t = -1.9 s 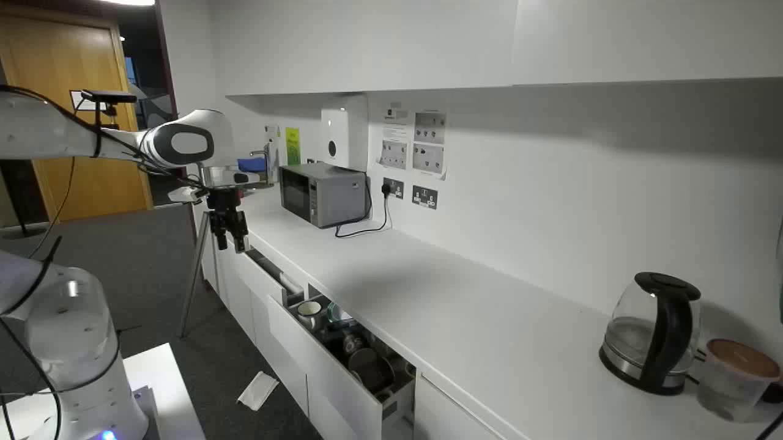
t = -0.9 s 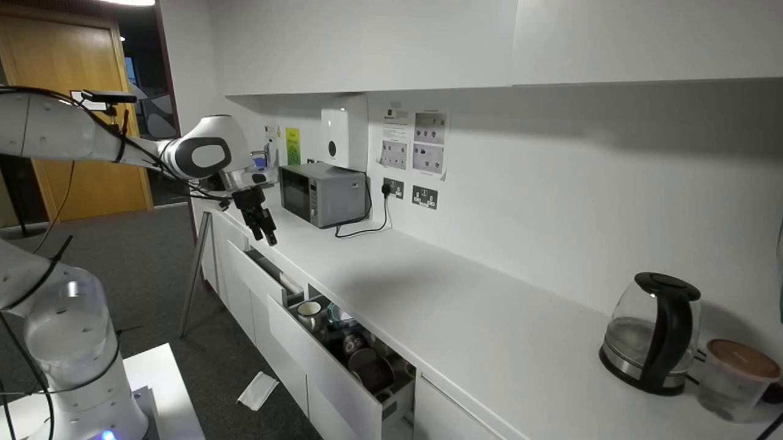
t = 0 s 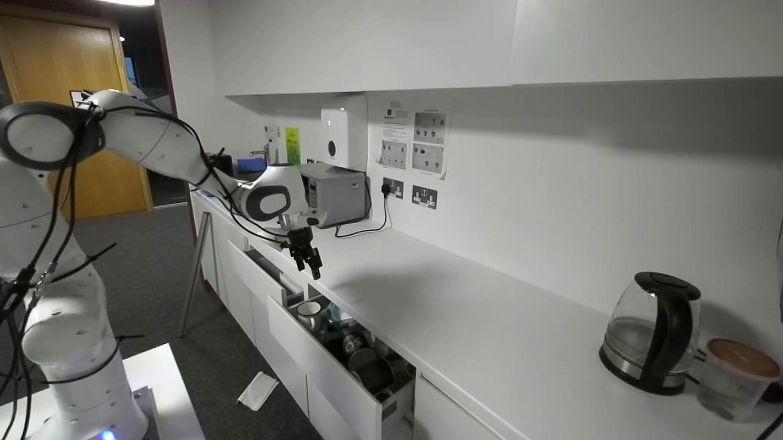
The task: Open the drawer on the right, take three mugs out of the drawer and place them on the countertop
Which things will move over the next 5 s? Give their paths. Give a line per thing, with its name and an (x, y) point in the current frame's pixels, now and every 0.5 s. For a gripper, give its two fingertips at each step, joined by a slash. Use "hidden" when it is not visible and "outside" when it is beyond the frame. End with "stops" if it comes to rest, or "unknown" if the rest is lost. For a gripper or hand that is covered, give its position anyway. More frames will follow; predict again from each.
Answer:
white drawer: (341, 359) (341, 359) (341, 359) (341, 359) (341, 359) (341, 359) (341, 359) (341, 359) (341, 360) (336, 363) (325, 369)
white mug with dark rim: (310, 315) (310, 315) (310, 315) (310, 315) (310, 315) (310, 315) (310, 315) (310, 315) (309, 316) (300, 319) (284, 326)
gripper: (318, 278)/(303, 270) (327, 302)/(312, 291) (324, 316)/(311, 301) (324, 316)/(310, 301) (324, 316)/(310, 301) (324, 316)/(310, 301) (323, 315)/(309, 301) (319, 324)/(307, 308) (323, 340)/(309, 322) (310, 352)/(299, 331) (295, 366)/(286, 342)

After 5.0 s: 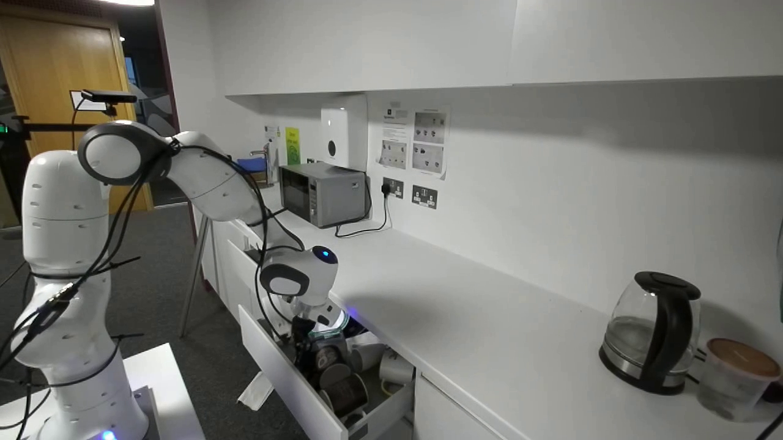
white drawer: (325, 369) (321, 372) (313, 374) (310, 375) (307, 376) stops
white mug with dark rim: (284, 326) (276, 330) (262, 337) (257, 339) (253, 342) stops
gripper: (295, 366)/(286, 342) (290, 379)/(278, 355) (273, 401)/(262, 374) (262, 415)/(250, 386) (260, 416)/(253, 385) (278, 382)/(274, 351) (299, 357)/(291, 330) (307, 348)/(297, 323) (308, 346)/(299, 321) (314, 336)/(305, 312) (314, 339)/(305, 315)

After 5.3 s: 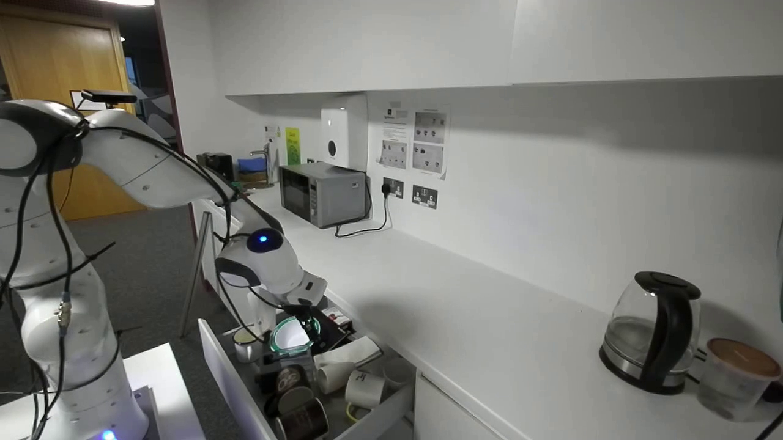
gripper: (316, 340)/(306, 317) (316, 351)/(308, 326) (302, 360)/(294, 334) (301, 354)/(293, 331) (298, 332)/(291, 314) (296, 313)/(288, 298) (297, 311)/(288, 296) (290, 310)/(278, 297) (297, 305)/(278, 297) (299, 308)/(276, 303) (298, 307)/(274, 303)

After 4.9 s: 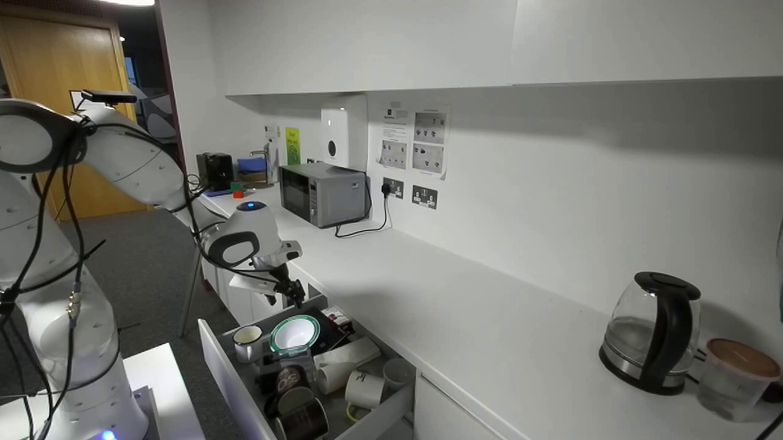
gripper: (299, 308)/(275, 303) (294, 300)/(270, 298) (292, 300)/(267, 299) (286, 304)/(260, 303) (286, 304)/(260, 303) (286, 304)/(260, 303) (286, 305)/(260, 303) (286, 311)/(260, 309) (282, 321)/(256, 318) (275, 326)/(249, 323) (269, 333)/(243, 330)

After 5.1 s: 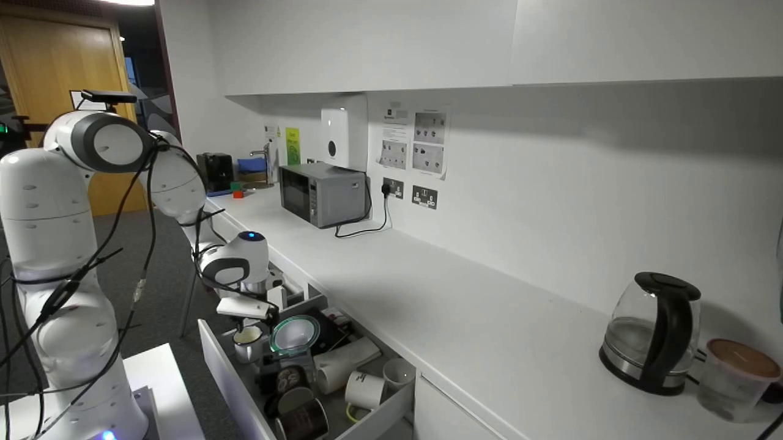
white mug with dark rim: (248, 343) (248, 343) (248, 343) (248, 343) (247, 344) (245, 345) (243, 342) (241, 329) (241, 310) (245, 288) (246, 276)
gripper: (269, 333)/(243, 330) (273, 333)/(247, 330) (277, 338)/(251, 334) (278, 345)/(255, 341) (270, 349)/(261, 348) (264, 351)/(263, 350) (255, 349)/(253, 349) (254, 335)/(253, 335) (256, 315)/(255, 314) (259, 294)/(258, 293) (259, 283)/(258, 282)

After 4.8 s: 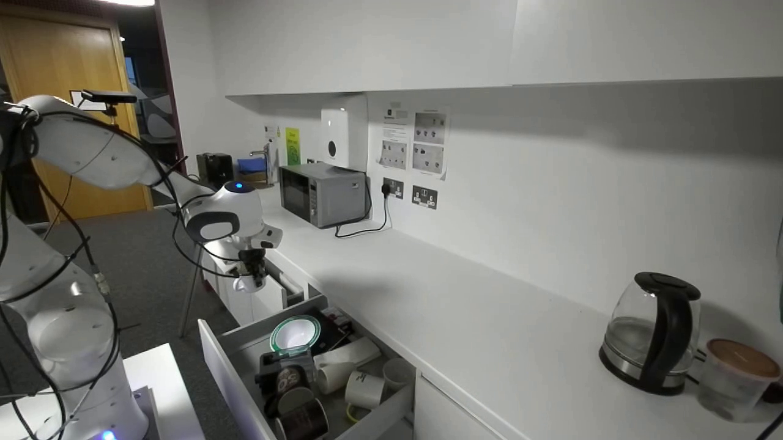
white mug with dark rim: (247, 277) (245, 274) (245, 274) (247, 269) (256, 252) (270, 245) (282, 240) (292, 236) (299, 235) (304, 245) (306, 254)
gripper: (259, 285)/(259, 285) (256, 282)/(256, 281) (256, 282)/(255, 281) (257, 278)/(256, 277) (267, 257)/(267, 257) (279, 246)/(278, 246) (296, 244)/(295, 244) (302, 240)/(301, 240) (310, 238)/(309, 237) (313, 251)/(312, 250) (313, 261)/(313, 261)

